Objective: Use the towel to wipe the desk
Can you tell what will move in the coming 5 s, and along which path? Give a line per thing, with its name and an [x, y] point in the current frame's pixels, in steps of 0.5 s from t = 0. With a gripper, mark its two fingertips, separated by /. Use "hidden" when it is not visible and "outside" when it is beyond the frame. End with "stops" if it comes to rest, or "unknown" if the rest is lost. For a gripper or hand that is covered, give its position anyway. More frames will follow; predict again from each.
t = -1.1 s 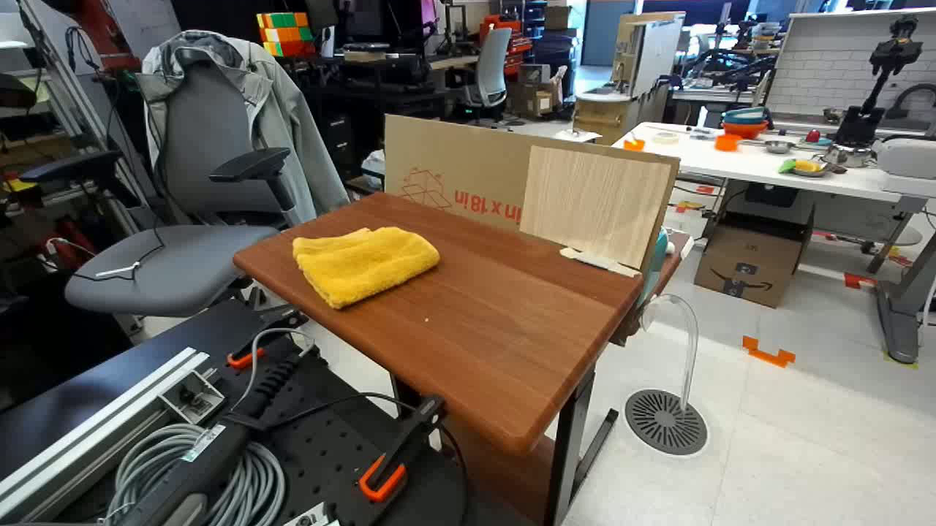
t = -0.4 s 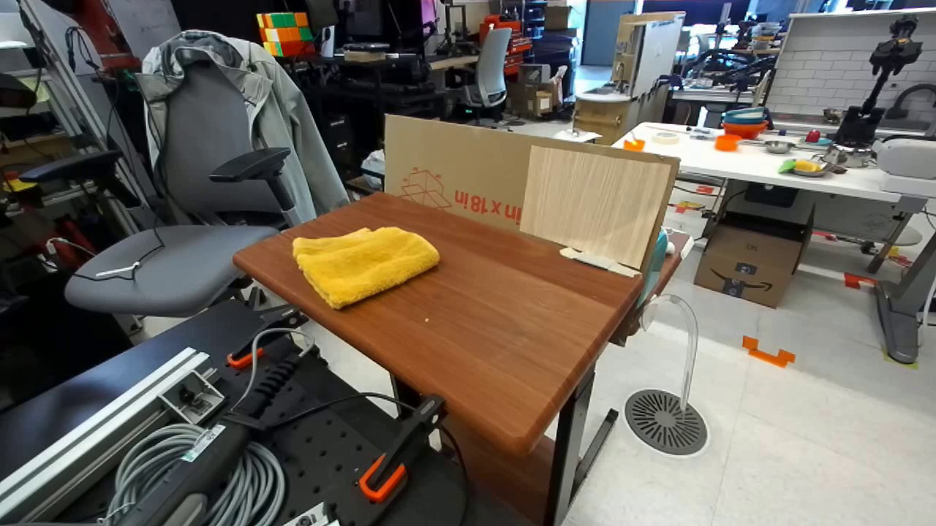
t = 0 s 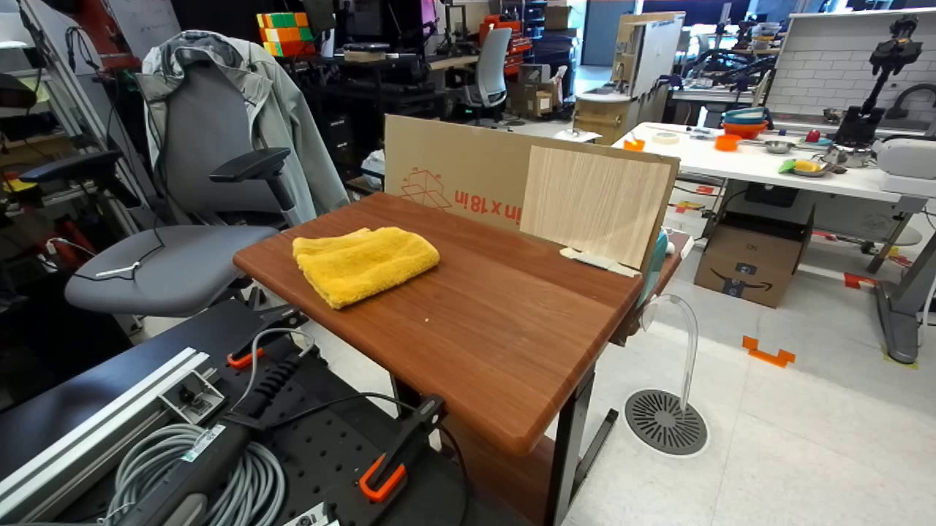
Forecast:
yellow towel: [364, 264] [364, 264] [364, 264] [364, 264] [364, 264] [364, 264] [364, 264] [361, 264] [364, 264] [432, 281] [490, 317]
gripper: outside/[330, 26] [371, 111]/[347, 127] [352, 196]/[338, 207] [363, 201]/[352, 216] [378, 222]/[372, 231] [368, 218]/[361, 206] [380, 224]/[373, 204] [399, 243]/[391, 218] [379, 273]/[371, 246] [458, 293]/[455, 259] [536, 340]/[539, 298]

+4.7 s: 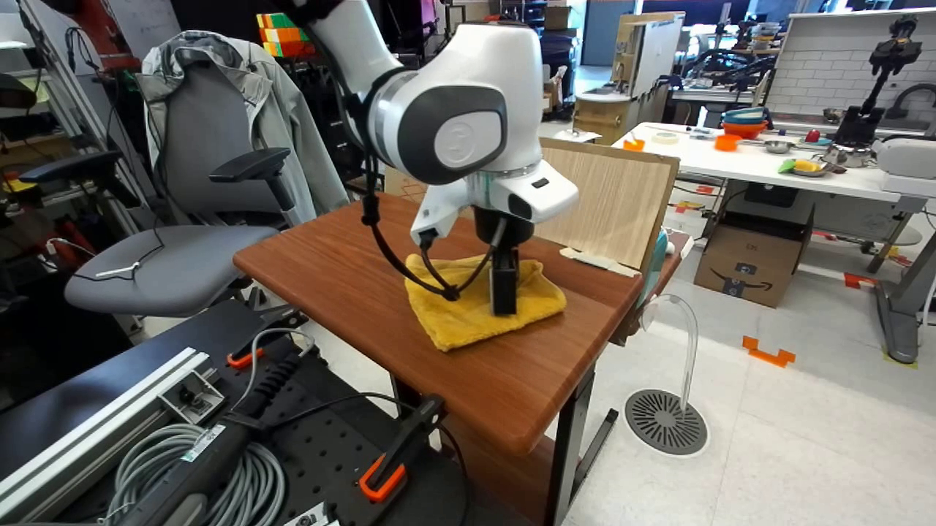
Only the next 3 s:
yellow towel: [483, 300] [492, 332] [431, 352] [382, 301] [342, 254] [346, 226] [411, 219]
gripper: [506, 318]/[507, 279] [517, 352]/[522, 310] [459, 365]/[460, 323] [408, 312]/[399, 284] [371, 264]/[356, 246] [369, 229]/[354, 213] [448, 226]/[435, 207]

